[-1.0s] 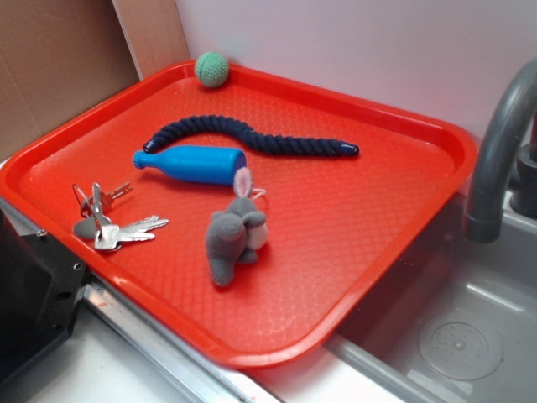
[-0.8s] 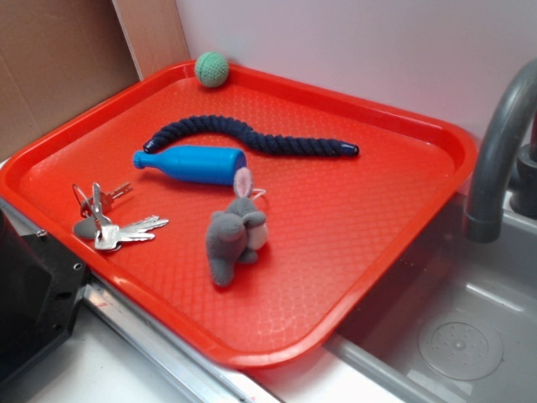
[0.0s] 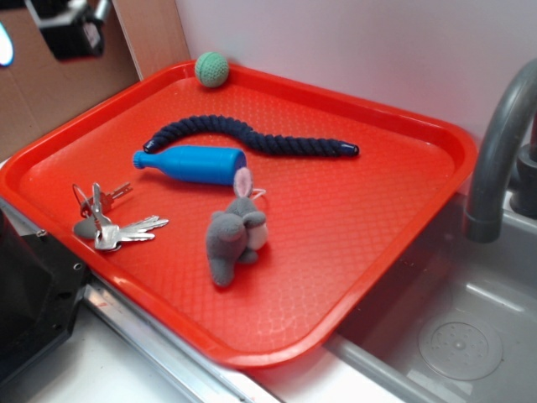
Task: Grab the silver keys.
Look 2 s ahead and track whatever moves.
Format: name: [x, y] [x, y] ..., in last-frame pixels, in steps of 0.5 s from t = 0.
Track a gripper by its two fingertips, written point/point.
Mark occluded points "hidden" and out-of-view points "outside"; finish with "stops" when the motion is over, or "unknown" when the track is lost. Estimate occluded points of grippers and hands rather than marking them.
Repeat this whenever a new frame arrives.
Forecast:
silver keys: [111, 222] [111, 222] [111, 222] [117, 220] [118, 188]
robot's right gripper: [9, 68]/[80, 60] [35, 153]/[106, 128] [76, 219]/[137, 197] [96, 222]/[124, 213] [95, 184]/[114, 181]

